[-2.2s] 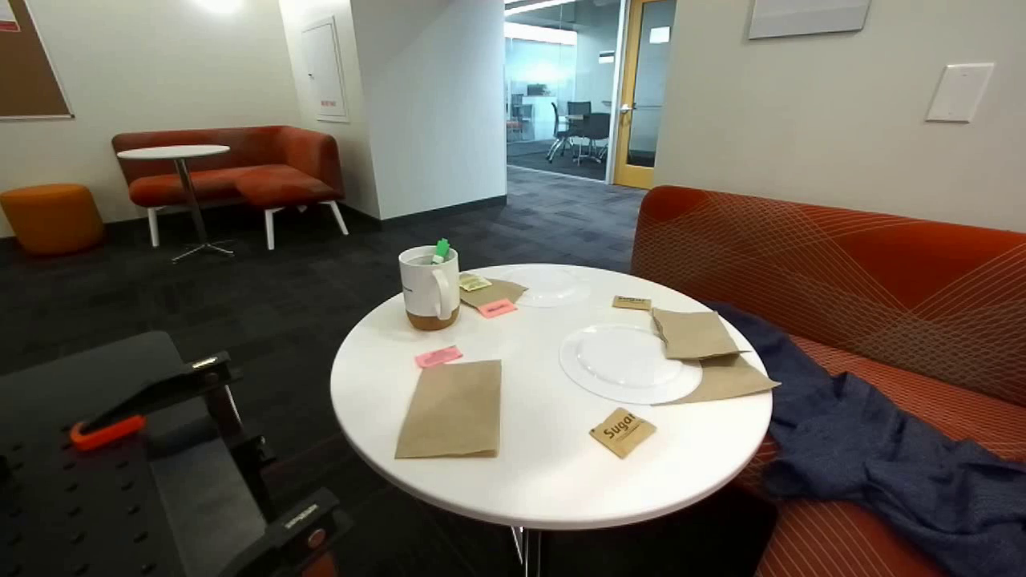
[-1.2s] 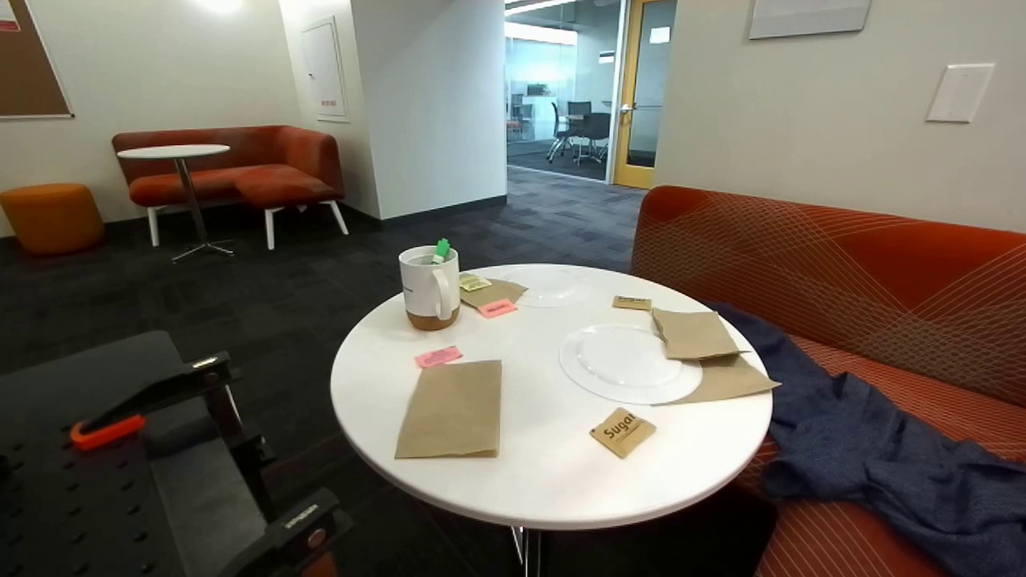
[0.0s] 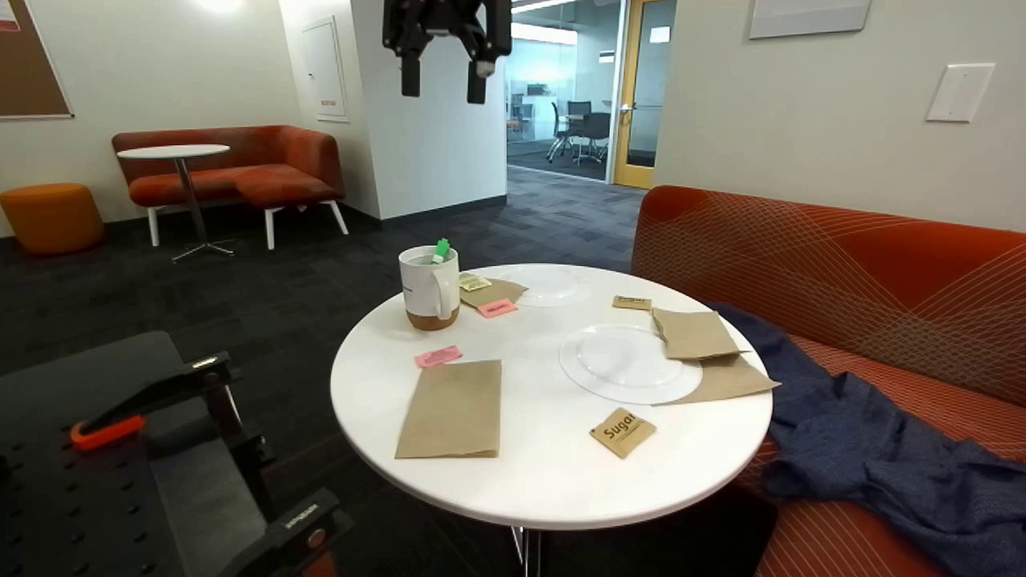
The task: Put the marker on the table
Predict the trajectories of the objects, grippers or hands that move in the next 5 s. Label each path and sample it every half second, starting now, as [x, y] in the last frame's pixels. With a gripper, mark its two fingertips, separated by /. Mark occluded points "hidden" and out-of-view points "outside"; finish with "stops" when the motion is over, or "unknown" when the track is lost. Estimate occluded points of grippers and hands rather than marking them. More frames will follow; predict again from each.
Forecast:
gripper: [475, 104]/[414, 97] [498, 145]/[451, 134] [503, 174]/[463, 165] [499, 182]/[459, 174] [496, 186]/[455, 179] [474, 213]/[435, 205] [461, 235]/[423, 226] [454, 251]/[424, 243] [445, 250]/[419, 243] [447, 243]/[430, 239] [448, 249]/[430, 245]

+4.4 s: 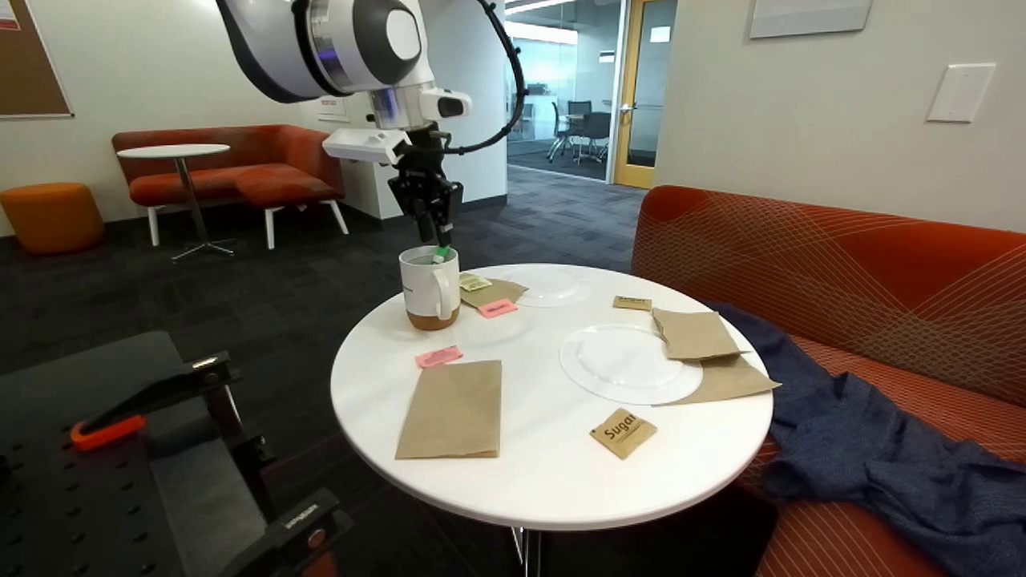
green and white marker: [433, 279] [433, 279] [430, 279] [424, 275] [416, 255] [426, 212] [433, 165] [437, 138] [457, 125] [483, 131] [508, 162]
gripper: [446, 244]/[429, 240] [449, 247]/[430, 243] [442, 249]/[435, 247] [436, 247]/[428, 246] [418, 227]/[410, 227] [421, 182]/[413, 182] [430, 131]/[422, 132] [436, 100]/[429, 100] [464, 82]/[459, 82] [499, 84]/[491, 84] [528, 124]/[517, 124]

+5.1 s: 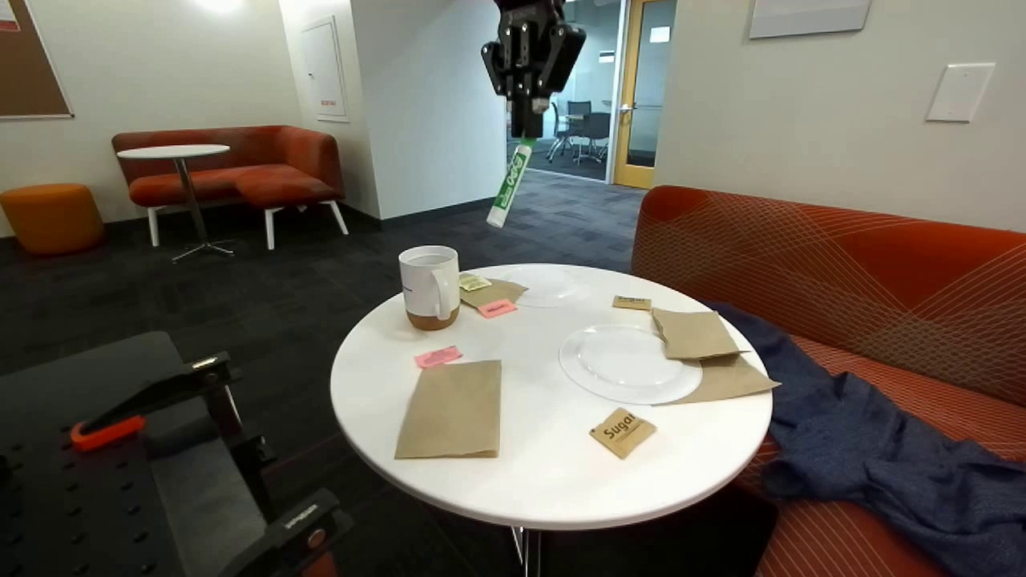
green and white marker: [515, 173] [538, 204] [555, 239] [541, 279] [536, 302] [536, 314] [537, 326] [539, 337] stops
gripper: [534, 139]/[523, 139] [555, 174]/[543, 173] [571, 215]/[559, 214] [556, 260]/[545, 257] [553, 282]/[542, 279] [551, 295]/[540, 291] [559, 297]/[533, 288] [559, 281]/[509, 268] [554, 254]/[507, 245] [535, 236]/[488, 229] [507, 210]/[460, 204]

